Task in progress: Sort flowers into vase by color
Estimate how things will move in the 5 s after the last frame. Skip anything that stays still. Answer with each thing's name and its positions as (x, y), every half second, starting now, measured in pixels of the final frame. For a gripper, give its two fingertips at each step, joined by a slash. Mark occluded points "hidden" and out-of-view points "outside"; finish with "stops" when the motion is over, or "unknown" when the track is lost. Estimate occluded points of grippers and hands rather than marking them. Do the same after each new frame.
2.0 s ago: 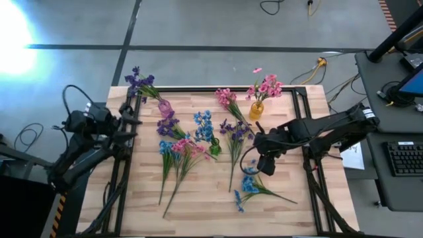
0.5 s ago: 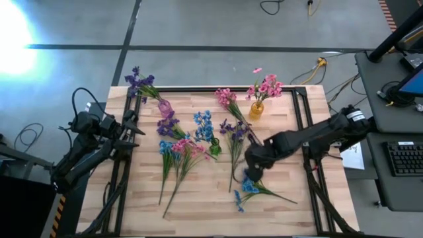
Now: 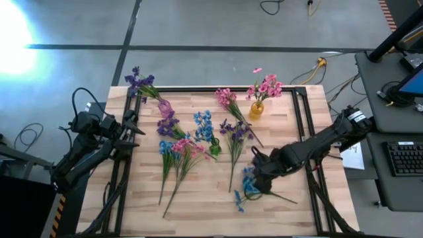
blue flower bunch: (258, 189) (258, 189) (258, 189) (255, 185) (252, 181) (247, 167) (250, 152) (246, 144) (238, 140) (232, 137) (229, 134)
robot's right gripper: (262, 181)/(267, 171) (271, 190)/(274, 179) (267, 196)/(270, 186) (269, 196)/(271, 188) (268, 192)/(268, 191) (254, 175)/(254, 175) (238, 158)/(238, 157) (231, 142)/(231, 141) (221, 139)/(221, 138) (221, 133)/(221, 133) (220, 135)/(220, 134)

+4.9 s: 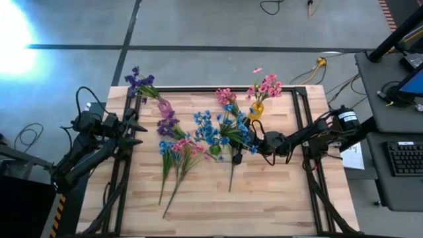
robot's left gripper: (148, 131)/(143, 141) (148, 131)/(143, 141) (148, 131)/(143, 141) (148, 131)/(143, 141) (148, 131)/(143, 141) (148, 131)/(143, 141) (148, 131)/(143, 141) (148, 131)/(143, 141) (150, 121)/(146, 129) (162, 114)/(162, 117) (135, 126)/(139, 126)
robot's right gripper: (220, 135)/(220, 134) (219, 135)/(220, 134) (219, 135)/(220, 134) (219, 134)/(220, 133) (219, 135)/(219, 134) (218, 138)/(220, 132) (218, 144)/(221, 133) (222, 147)/(226, 136) (233, 152)/(236, 142) (238, 153)/(241, 143) (239, 154)/(242, 143)

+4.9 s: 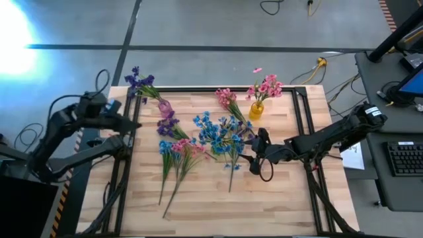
robot's left gripper: (138, 124)/(142, 126) (150, 122)/(153, 123) (159, 137)/(161, 139) (159, 163)/(164, 166) (164, 178)/(171, 180) (170, 183)/(178, 186) (172, 186)/(180, 190) (174, 185)/(181, 189) (177, 186)/(178, 187) (178, 186)/(178, 186) (173, 189)/(173, 189)
robot's right gripper: (239, 154)/(242, 143) (238, 154)/(240, 142) (239, 153)/(241, 142) (239, 154)/(242, 142) (240, 156)/(242, 144) (243, 164)/(244, 153) (251, 173)/(251, 162) (255, 178)/(254, 167) stops

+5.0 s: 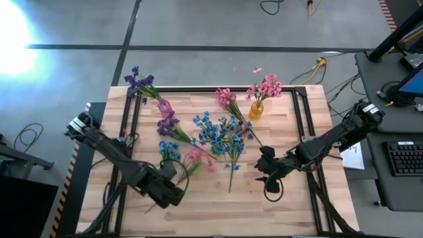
pink flower bunch: (188, 172) (188, 181) (185, 183) (186, 184) (189, 188) (192, 192) (195, 196) (212, 200) (236, 191) (249, 176) (244, 182)
robot's left gripper: (173, 189)/(173, 189) (171, 193)/(171, 193) (168, 200)/(169, 201) (172, 195)/(178, 202) (174, 192)/(179, 197) (178, 194)/(178, 194) (182, 205)/(182, 205) (197, 205)/(197, 205) (223, 195)/(223, 195) (240, 179)/(240, 179) (252, 182)/(252, 182)
robot's right gripper: (256, 179)/(255, 168) (255, 179)/(254, 168) (255, 179)/(254, 168) (255, 179)/(254, 168) (255, 178)/(254, 167) (257, 182)/(256, 170) (255, 183)/(254, 171) (252, 186)/(250, 175) (249, 189)/(245, 175) (248, 193)/(243, 179) (244, 187)/(241, 172)

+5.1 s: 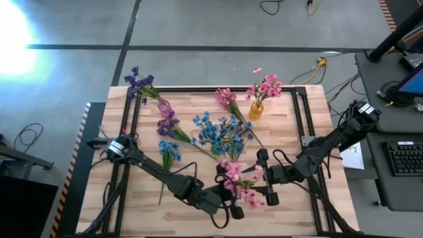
pink flower bunch: (243, 184) (245, 179) (251, 158) (262, 125) (275, 109) (288, 104) (291, 100) stops
robot's left gripper: (252, 182)/(252, 182) (252, 181)/(252, 181) (231, 168)/(235, 176) (192, 154)/(197, 160) (198, 182)/(198, 184) (189, 187)/(189, 187) (180, 178)/(180, 178) (181, 176)/(181, 176) (181, 176)/(181, 176) (181, 176)/(181, 176) (182, 173)/(182, 173)
robot's right gripper: (244, 187)/(241, 173) (242, 183)/(241, 179) (244, 160)/(244, 159) (247, 129)/(247, 129) (258, 121)/(258, 120) (274, 109)/(274, 109) (274, 104)/(274, 104) stops

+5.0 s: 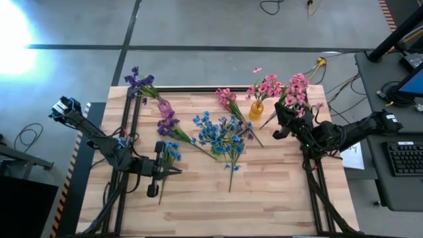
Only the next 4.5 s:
pink flower bunch: (291, 99) (291, 99) (291, 99) (296, 95) (301, 90) (302, 83) (299, 73) (294, 71) (290, 72) (286, 73)
robot's right gripper: (274, 104)/(275, 103) (275, 104)/(275, 104) (275, 104)/(275, 104) (274, 105)/(274, 105) (280, 98)/(281, 98) (290, 82)/(290, 82) (281, 75)/(281, 75) (279, 75)/(279, 74) (276, 76)/(276, 76) (272, 77)/(272, 77)

